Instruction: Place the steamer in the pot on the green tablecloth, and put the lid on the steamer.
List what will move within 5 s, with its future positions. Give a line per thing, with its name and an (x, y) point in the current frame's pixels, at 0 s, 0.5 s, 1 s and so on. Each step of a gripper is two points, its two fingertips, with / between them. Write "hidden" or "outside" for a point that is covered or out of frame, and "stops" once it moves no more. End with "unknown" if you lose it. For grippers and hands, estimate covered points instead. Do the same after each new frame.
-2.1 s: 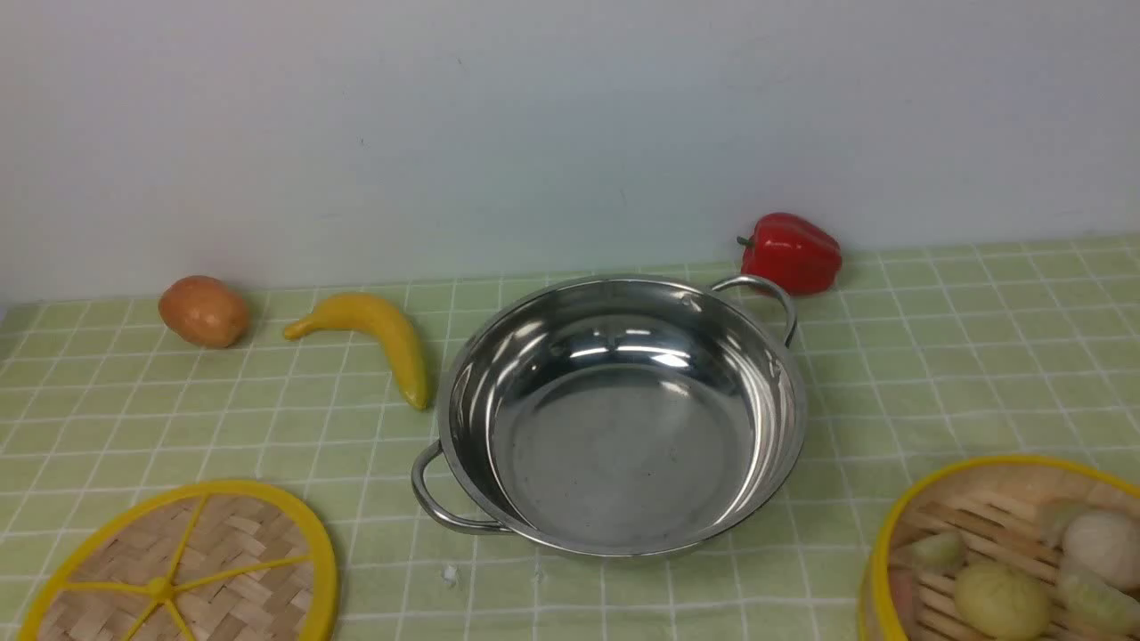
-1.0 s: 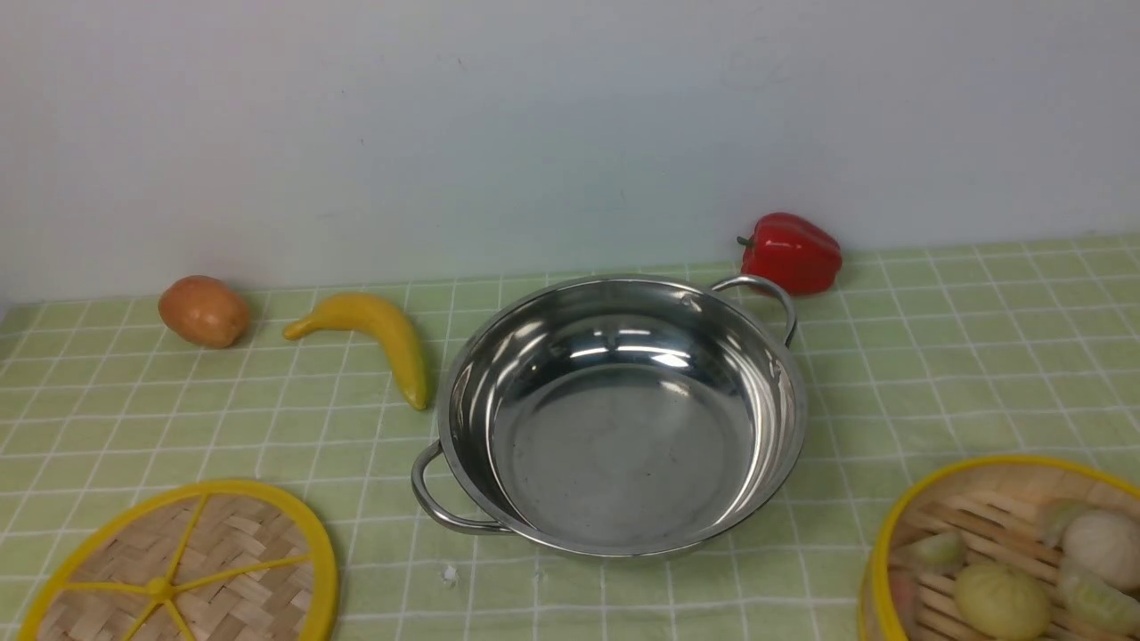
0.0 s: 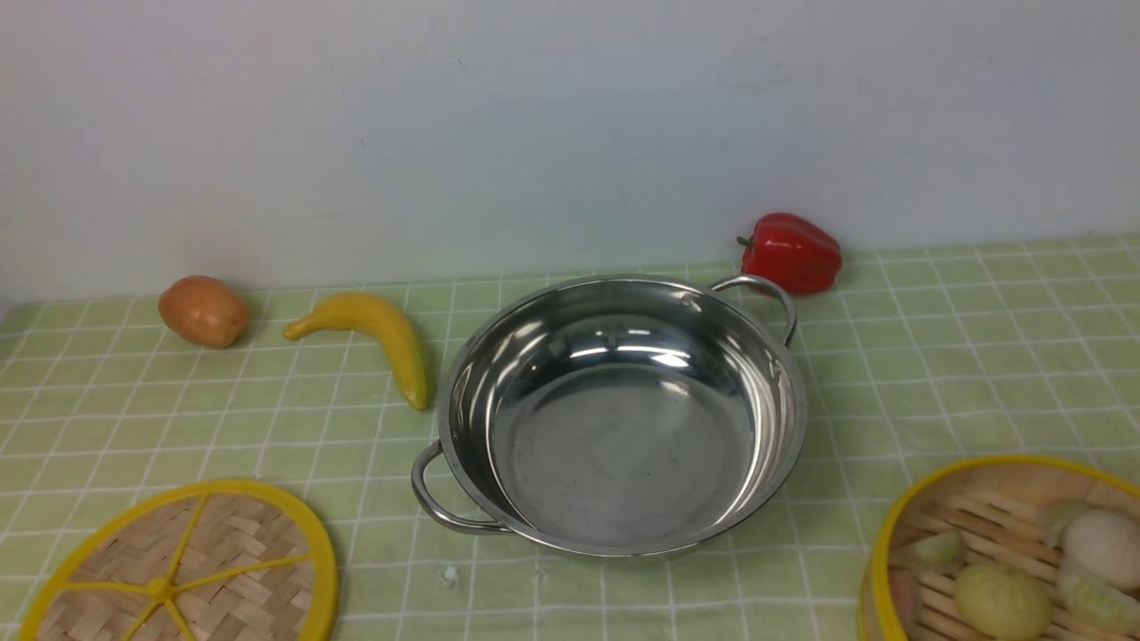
bamboo steamer with dumplings: (1030, 595) (1030, 595) (1030, 595) (1027, 592) (1025, 590) (1022, 588) (886, 518) (750, 448) (640, 393) (634, 404) (624, 416)
robot's right gripper: outside outside outside outside outside outside (871, 441)/(874, 433) (627, 432)/(629, 424) (629, 499)/(630, 492) (620, 507)/(622, 492) (613, 514)/(624, 458)

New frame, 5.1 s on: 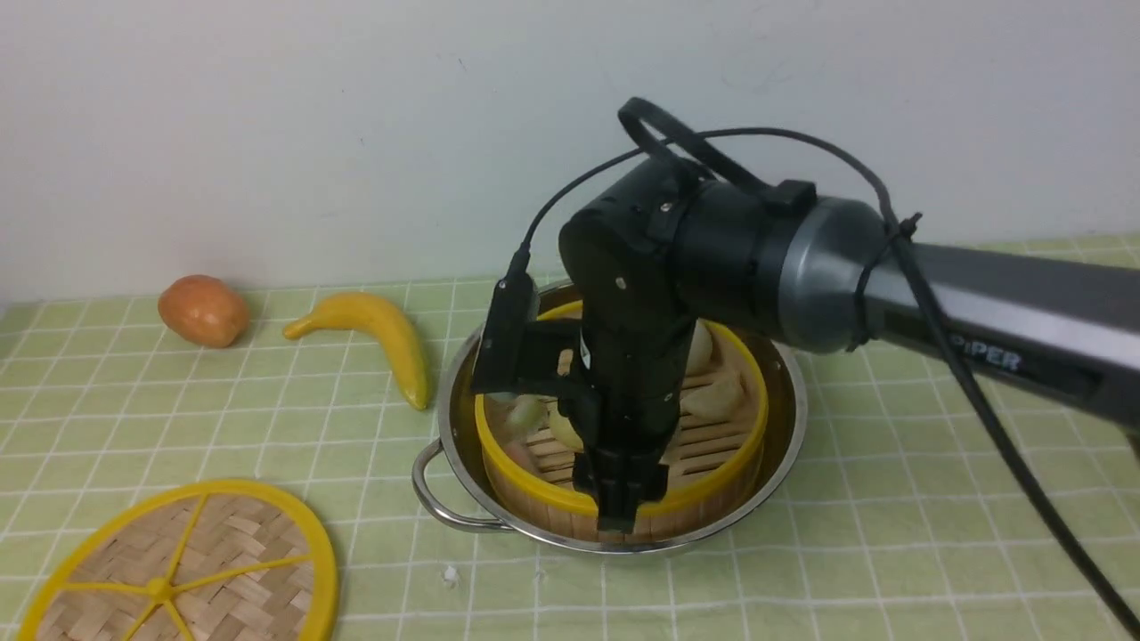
robot's left gripper: outside outside outside outside outside outside outside outside outside/(28, 578) outside/(32, 592) (43, 547)/(113, 536)
robot's right gripper: (611, 505)/(622, 447) (570, 330)/(601, 269) (493, 274)/(539, 220) (909, 375)/(970, 325) outside outside outside stops

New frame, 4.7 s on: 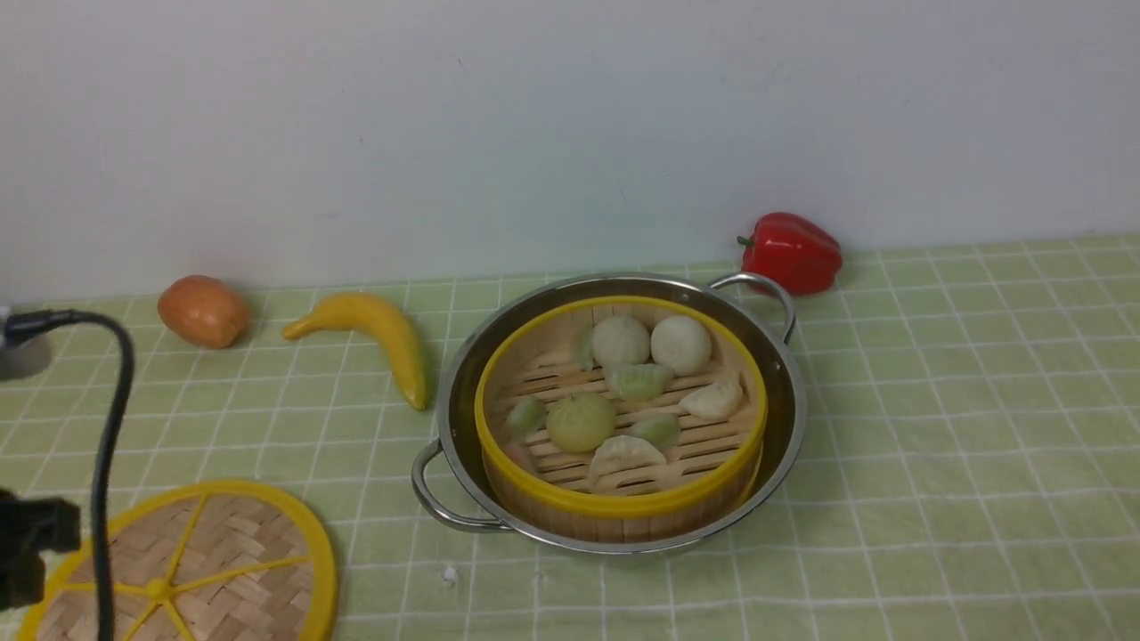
yellow-rimmed woven lid: (175, 602) (175, 602) (175, 602) (172, 607) (166, 607) (185, 506) (305, 306) (509, 281) (567, 312) (596, 350) (601, 375)
robot's left gripper: outside/(14, 590) (88, 568)/(151, 560) (137, 588)/(191, 582) (154, 591)/(173, 589) (146, 593)/(166, 591) (163, 468)/(182, 466) (272, 265)/(290, 265) (483, 224)/(499, 227) (580, 279)/(595, 286) (582, 304)/(596, 311) (588, 331)/(601, 339)

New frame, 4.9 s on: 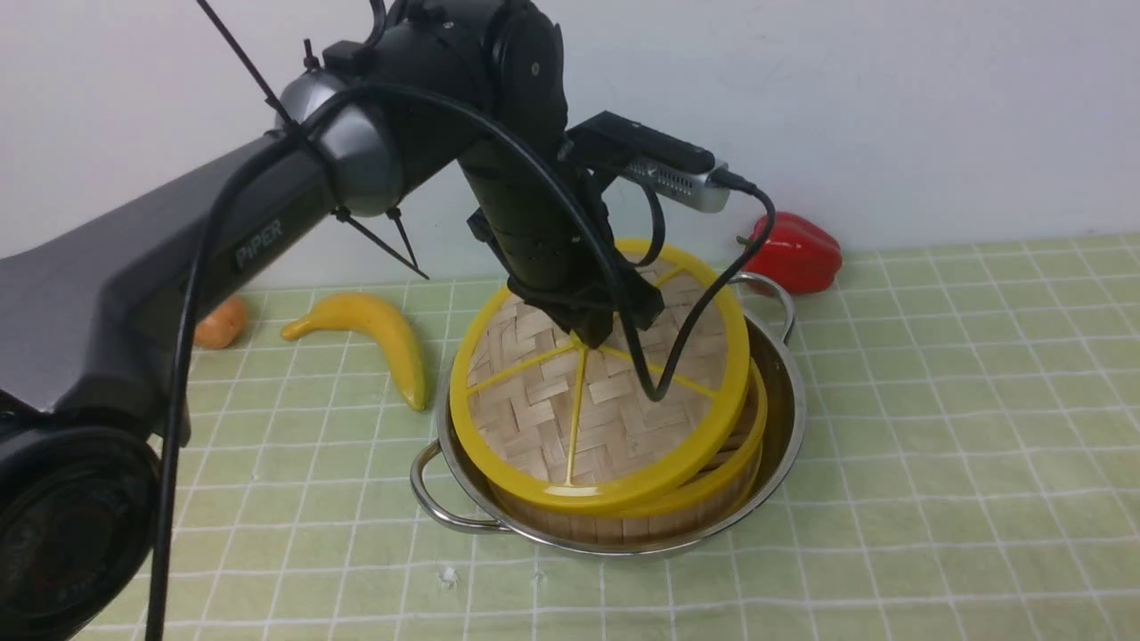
yellow-rimmed woven lid: (600, 376) (604, 374) (609, 372) (613, 370) (617, 387) (621, 394) stops
robot's left gripper: (587, 330)/(601, 338) (595, 334)/(608, 342) (601, 325)/(614, 333) (605, 319)/(618, 328) (622, 320)/(634, 328) (616, 330)/(629, 338) (627, 341)/(639, 349) (612, 303)/(651, 327) outside/(554, 35) outside outside

